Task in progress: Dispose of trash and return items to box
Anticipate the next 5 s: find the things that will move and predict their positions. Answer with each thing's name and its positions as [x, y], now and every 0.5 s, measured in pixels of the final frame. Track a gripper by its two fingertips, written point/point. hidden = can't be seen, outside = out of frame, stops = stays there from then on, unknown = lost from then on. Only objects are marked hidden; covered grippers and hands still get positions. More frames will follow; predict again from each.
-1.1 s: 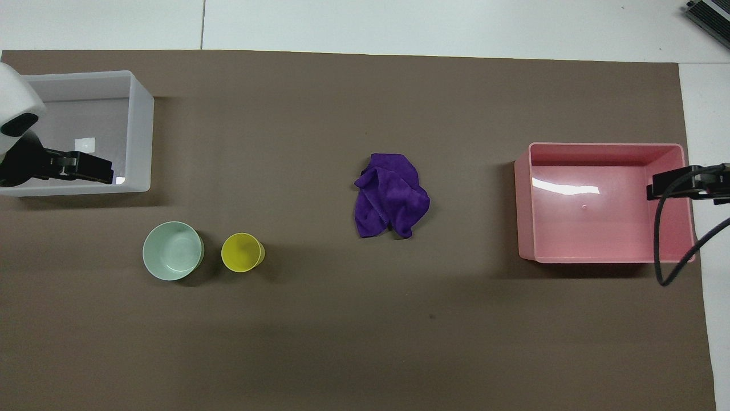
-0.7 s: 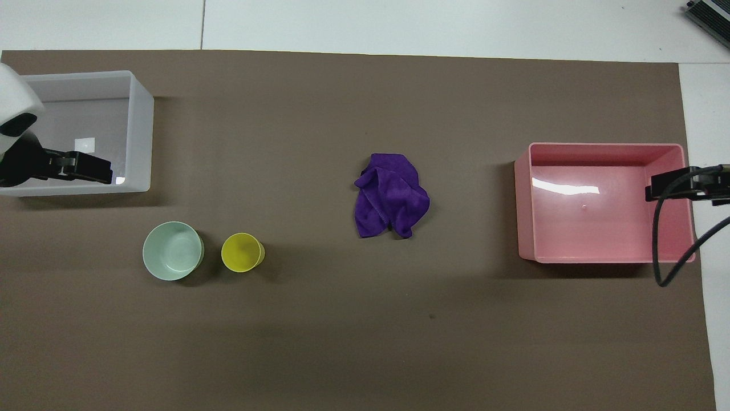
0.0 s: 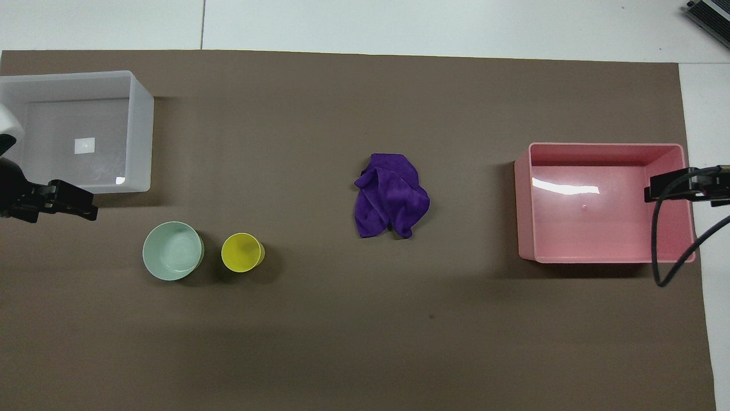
light green bowl: [173, 251] [173, 251] [173, 251] [173, 251] [174, 251] [169, 247] [135, 220] [70, 167] [77, 135] [88, 131] [95, 132]
robot's left gripper: [88, 224]/[34, 228] [135, 246]/[89, 250] [158, 254]/[117, 258] [169, 253]/[131, 257] [158, 255]/[152, 256] [146, 246]/[145, 246] [91, 220]/[90, 221] [41, 174]/[40, 175] [55, 136]/[54, 137] [72, 141]/[67, 142] [76, 120]/[42, 132]
robot's right gripper: [713, 198]/[650, 195] [712, 199]/[649, 195] [711, 200]/[648, 196] [710, 200]/[648, 196] [710, 200]/[648, 196] [710, 200]/[647, 196] [663, 181]/[602, 181] [500, 162]/[453, 160] [424, 167]/[384, 167] [407, 177]/[375, 179] [395, 186]/[392, 186]

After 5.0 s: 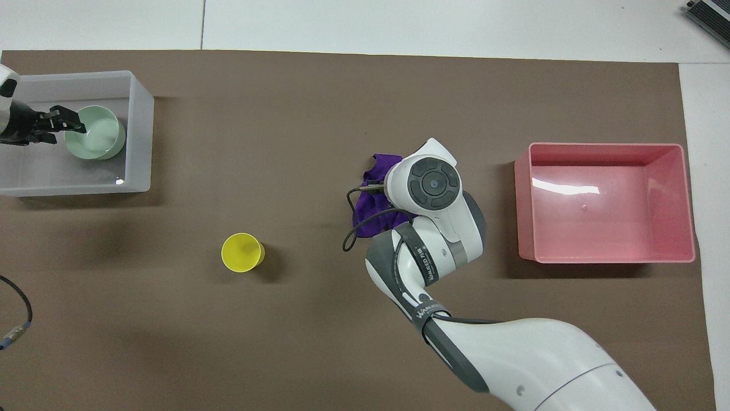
yellow cup: [243, 252] [243, 252] [243, 252] [243, 252] [243, 252] [188, 220] [87, 162] [75, 128] [90, 131] stops
crumpled purple cloth: [388, 198] [408, 196] [439, 199] [563, 196] [630, 200] [606, 218] stops
robot's left gripper: [76, 120]/[43, 132] [76, 131]/[29, 141] [180, 204]/[131, 209] [239, 251]/[198, 252] [233, 256]/[225, 257] [165, 221]/[163, 221] [57, 163]/[55, 163] [57, 132]/[55, 132] [80, 132]/[64, 137] [54, 109]/[10, 120] [57, 164]/[0, 172]
robot's right gripper: [395, 186]/[392, 186] [415, 182]/[413, 181] [543, 173]/[540, 172] [668, 164]/[665, 164] [648, 194]/[645, 194] [631, 208]/[616, 208] [652, 182]/[604, 182] [665, 179]/[611, 174] outside/[673, 182] outside/[671, 185] [729, 195]/[667, 186]

